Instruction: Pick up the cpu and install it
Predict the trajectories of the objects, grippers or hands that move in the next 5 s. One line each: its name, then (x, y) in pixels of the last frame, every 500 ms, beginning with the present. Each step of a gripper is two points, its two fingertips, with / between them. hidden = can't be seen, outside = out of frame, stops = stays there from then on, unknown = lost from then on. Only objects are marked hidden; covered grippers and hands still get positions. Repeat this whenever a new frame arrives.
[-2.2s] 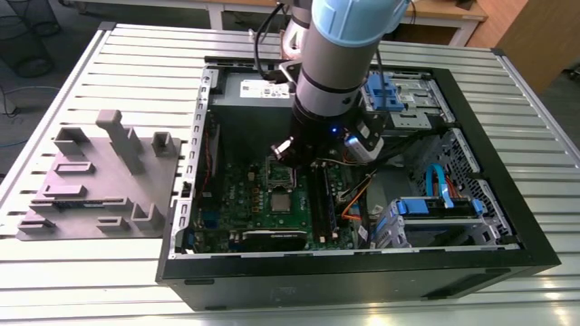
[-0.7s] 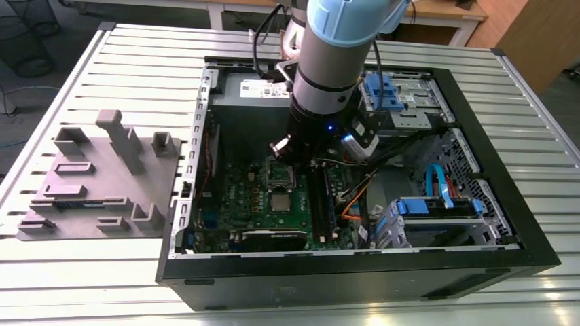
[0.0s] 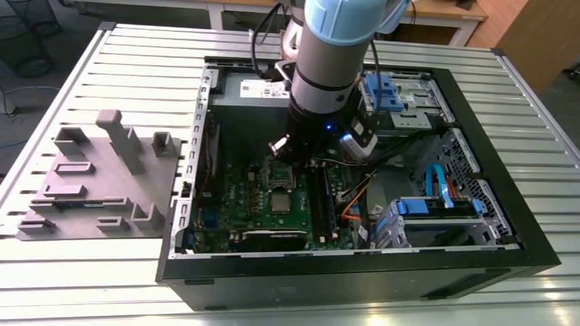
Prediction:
gripper: (302, 171)/(301, 171) (302, 170)/(301, 170) (302, 171)/(302, 171) (303, 173)/(302, 173) (303, 175)/(302, 175) (303, 177)/(303, 178) (304, 179)/(303, 180) (304, 182)/(303, 182) (305, 185)/(304, 185) (305, 188)/(304, 188) (307, 189)/(306, 190)

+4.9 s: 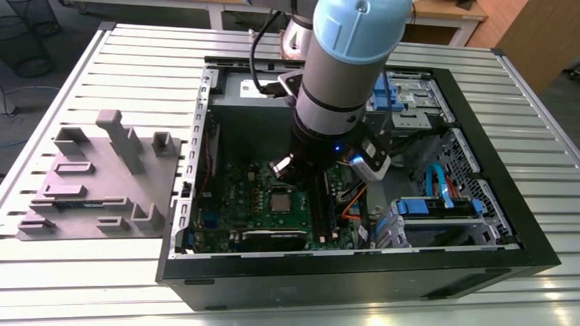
metal CPU socket retention plate: (280, 180) (280, 188) (281, 195) (281, 203) stops

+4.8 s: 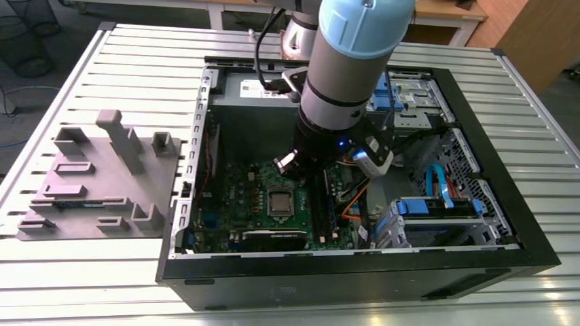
gripper: (309, 186)/(308, 186) (311, 190)/(310, 190) (310, 194)/(309, 195) (299, 195)/(298, 195) (288, 195)/(287, 196) stops

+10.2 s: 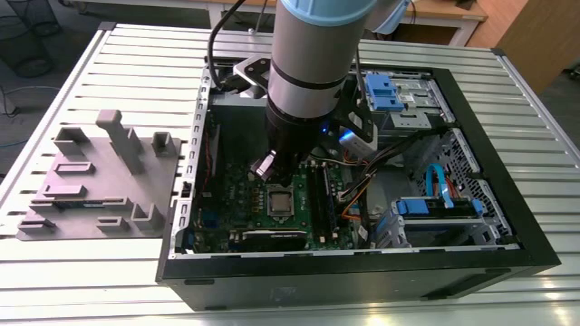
gripper: (287, 185)/(287, 185) (287, 185)/(287, 185) (287, 184)/(287, 184) (287, 184)/(287, 184) (287, 184)/(287, 184) (287, 182)/(287, 182) (288, 179)/(287, 179) (288, 176)/(287, 176) (288, 172)/(287, 173) (288, 170)/(287, 170) (288, 167)/(288, 168)

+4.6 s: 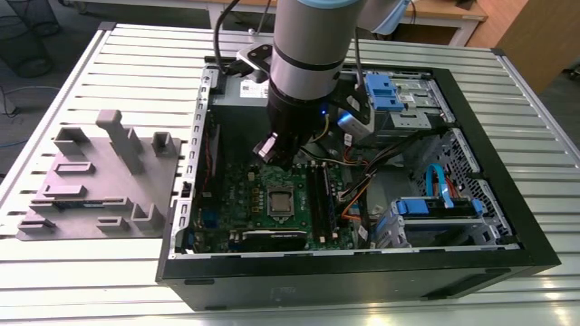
gripper: (288, 169)/(287, 170) (288, 167)/(288, 167) (288, 166)/(288, 166) (288, 164)/(288, 165) (289, 163)/(288, 163) (291, 160)/(290, 161) (293, 158)/(293, 158) (295, 158)/(295, 158) (297, 155)/(297, 156) stops

